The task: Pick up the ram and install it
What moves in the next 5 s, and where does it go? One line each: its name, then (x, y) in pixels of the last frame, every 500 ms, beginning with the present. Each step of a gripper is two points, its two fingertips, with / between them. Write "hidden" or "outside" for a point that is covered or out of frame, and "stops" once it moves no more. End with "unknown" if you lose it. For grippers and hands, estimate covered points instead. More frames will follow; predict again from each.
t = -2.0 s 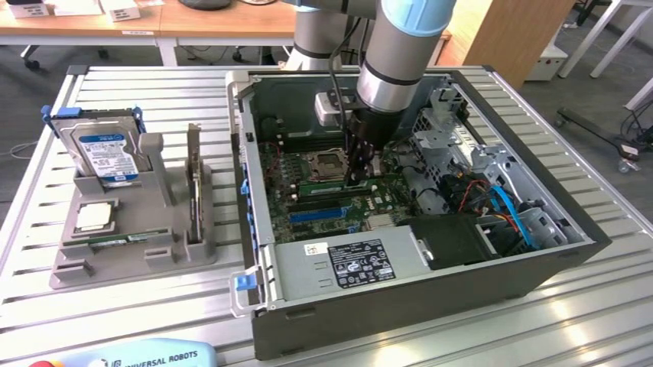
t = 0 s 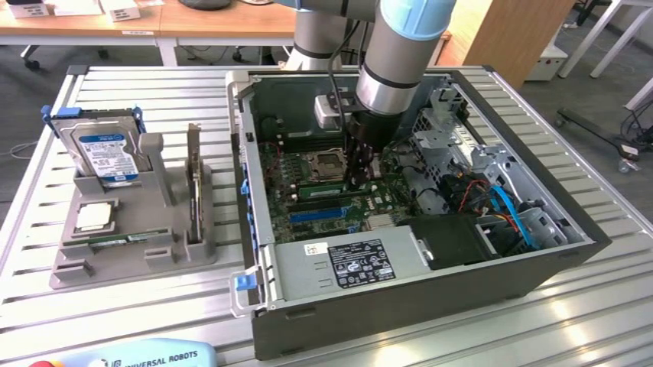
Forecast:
gripper: (349, 182)/(351, 189) (349, 181)/(352, 188) (351, 175)/(354, 181) (353, 167)/(356, 174) (355, 161)/(358, 168) stops

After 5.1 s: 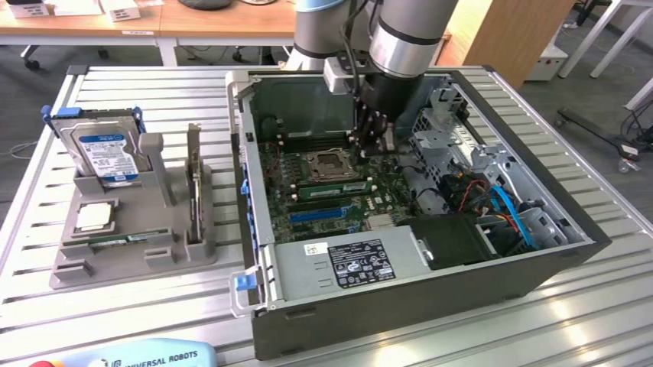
gripper: (359, 163)/(359, 163) (367, 162)/(367, 162) (373, 161)/(373, 161) (377, 161)/(377, 161) (378, 161)/(378, 161) (377, 163)/(377, 163) (376, 165)/(376, 165) stops

